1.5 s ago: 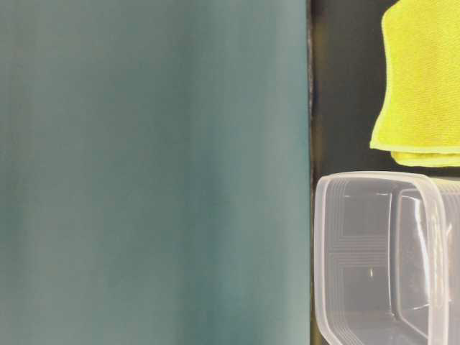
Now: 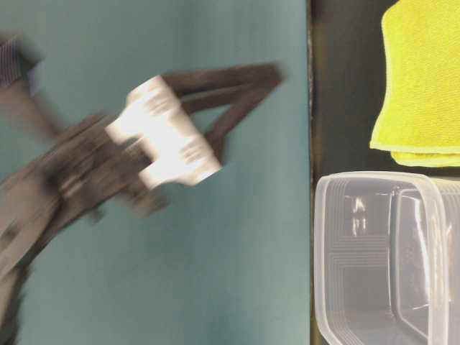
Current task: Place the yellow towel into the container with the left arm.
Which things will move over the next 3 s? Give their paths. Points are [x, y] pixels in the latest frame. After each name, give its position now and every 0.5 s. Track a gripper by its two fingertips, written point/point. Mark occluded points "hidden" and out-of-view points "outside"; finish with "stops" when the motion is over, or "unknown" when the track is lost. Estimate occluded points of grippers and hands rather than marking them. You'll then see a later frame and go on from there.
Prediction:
yellow towel: [424, 83] [424, 83] [378, 88] [264, 100] [229, 203] [262, 267] [295, 266]
robot gripper: [279, 70]/[281, 78] [410, 58]/[411, 68] [400, 66]/[400, 73] [254, 89]/[254, 97] [210, 203]/[211, 211] [245, 271]/[246, 279] [278, 270]/[280, 278]

